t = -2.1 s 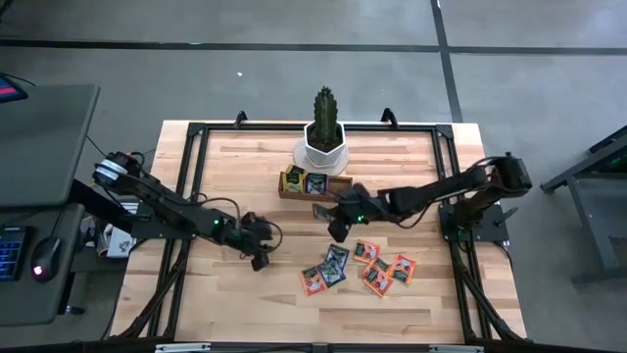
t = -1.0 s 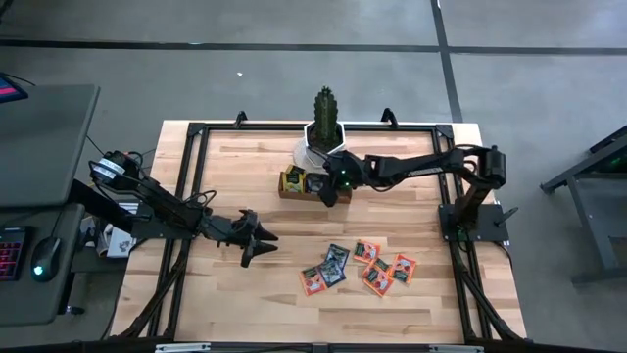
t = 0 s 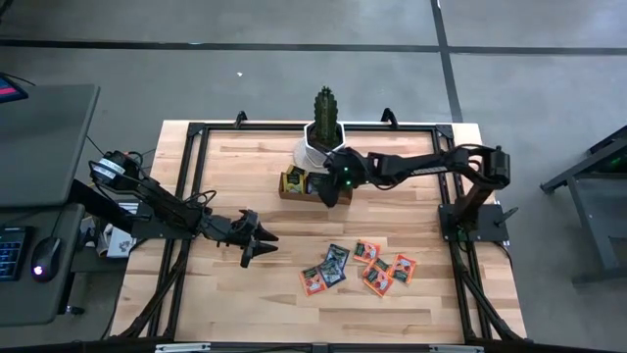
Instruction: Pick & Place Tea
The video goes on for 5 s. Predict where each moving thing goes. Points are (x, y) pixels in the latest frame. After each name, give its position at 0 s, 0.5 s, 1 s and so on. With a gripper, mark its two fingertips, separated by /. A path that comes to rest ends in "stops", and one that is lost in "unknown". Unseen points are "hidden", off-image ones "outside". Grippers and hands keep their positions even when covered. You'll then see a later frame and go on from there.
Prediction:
robot's left gripper: (278, 241)/(278, 250) (279, 241)/(278, 250) (290, 247)/(290, 257) (320, 269)/(321, 279) (329, 277)/(331, 288) (330, 279)/(333, 290) (324, 275)/(327, 285) stops
robot's right gripper: (316, 187)/(321, 180) (317, 199)/(321, 190) (332, 239)/(335, 228) (343, 258)/(344, 247) (346, 265)/(346, 255) (341, 261)/(342, 250) (340, 263)/(341, 253) (333, 263)/(334, 254) (329, 259)/(331, 251) (328, 258)/(330, 250) (320, 266)/(324, 260)

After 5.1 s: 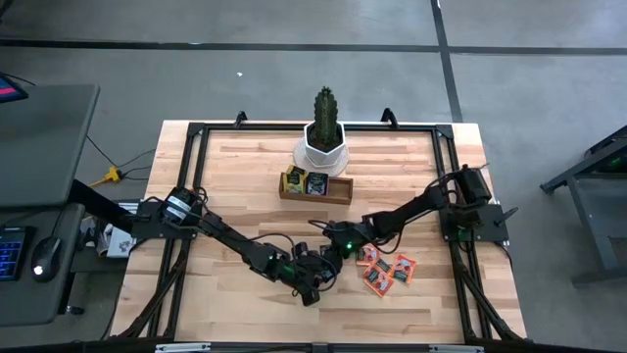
dark blue tea bag: hidden hidden hidden (329, 278) (331, 278) (330, 269) (327, 248) (324, 207) (317, 182) stops
robot's left gripper: (321, 271)/(324, 282) (320, 276)/(322, 286) (320, 278)/(322, 288) (320, 278)/(322, 288) (319, 271)/(321, 282) (308, 252)/(310, 263) (289, 236)/(292, 247) (279, 234)/(281, 243) (276, 228)/(275, 236) stops
robot's right gripper: (320, 265)/(324, 259) (323, 263)/(324, 261) (324, 263)/(324, 263) (325, 263)/(325, 263) (329, 265)/(329, 265) (327, 262)/(327, 262) (325, 240)/(325, 240) (326, 199)/(326, 199) (312, 174)/(312, 174) (312, 178)/(312, 178) (312, 182)/(315, 177)

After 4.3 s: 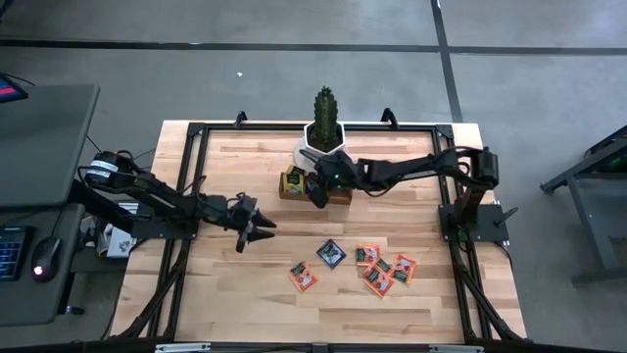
robot's left gripper: (277, 228)/(275, 236) (276, 230)/(274, 238) (276, 230)/(274, 239) (277, 229)/(274, 238) (283, 227)/(281, 236) (292, 230)/(291, 240) (313, 245)/(313, 254) (318, 251)/(318, 260) (316, 248)/(317, 257) (322, 249)/(324, 257) (328, 246)/(330, 253)
robot's right gripper: (312, 178)/(312, 178) (314, 180)/(315, 179) (311, 180)/(316, 172) (315, 184)/(320, 178) (332, 213)/(332, 212) (337, 246)/(337, 246) (338, 261)/(338, 261) stops

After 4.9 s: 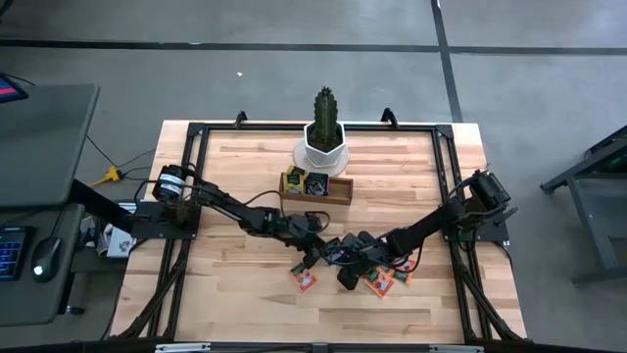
dark blue tea bag: (330, 251) (328, 244) (326, 238) (323, 220) (320, 195) (318, 184) stops
robot's left gripper: (328, 246)/(330, 254) (325, 248)/(325, 249) (324, 247)/(324, 247) (309, 212)/(309, 212) (309, 190)/(309, 190) (310, 187)/(310, 187) (311, 181)/(311, 181) (311, 181)/(311, 181) stops
robot's right gripper: (340, 264)/(340, 264) (340, 265)/(340, 265) (338, 265)/(338, 265) (337, 265)/(337, 265) (331, 253)/(331, 253) stops

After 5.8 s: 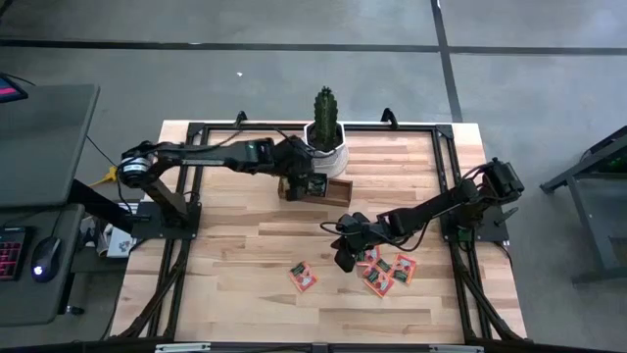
robot's left gripper: (311, 167)/(312, 179) (285, 168)/(287, 179) (269, 185)/(271, 197) (265, 214)/(265, 225) (267, 241)/(267, 252) (279, 256)/(280, 267) (283, 263)/(284, 274) (285, 265)/(286, 275) (283, 262)/(284, 272) (284, 264)/(288, 271) (287, 265)/(291, 270)
robot's right gripper: (332, 246)/(332, 246) (335, 236)/(335, 236) (354, 214)/(354, 214) (350, 214)/(350, 214) (320, 259)/(320, 259) (305, 283)/(305, 283) (312, 285)/(312, 285) (311, 278)/(311, 278) (316, 277)/(316, 277) stops

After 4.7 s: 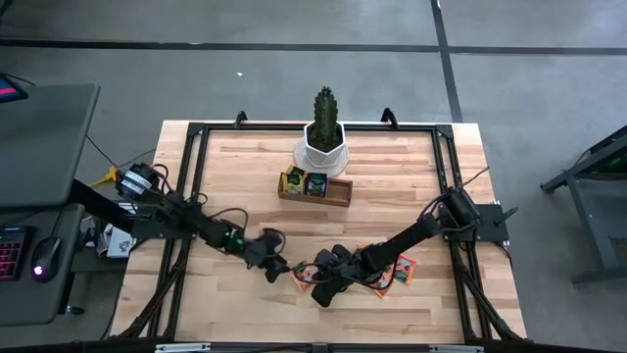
orange tea bag: (304, 276) (304, 275) (303, 273) (301, 271) (299, 270) (297, 268) (298, 260) (305, 226) (318, 190) (321, 183) (321, 185)
robot's left gripper: (286, 264)/(290, 271) (286, 265)/(290, 270) (288, 265)/(293, 271) (290, 263)/(294, 268) (290, 263)/(290, 263) (290, 261)/(290, 261) (292, 254)/(292, 254) (298, 222)/(298, 222) (311, 182)/(311, 182) (316, 179)/(316, 179) (316, 182)/(316, 182)
robot's right gripper: (316, 275)/(316, 275) (315, 274)/(315, 274) (311, 272)/(311, 272) (308, 269)/(308, 269) (307, 269)/(307, 269) (308, 272)/(308, 272) (338, 242)/(338, 242) (357, 233)/(357, 233) (354, 228)/(354, 228) (357, 215)/(357, 215) (352, 193)/(353, 192)

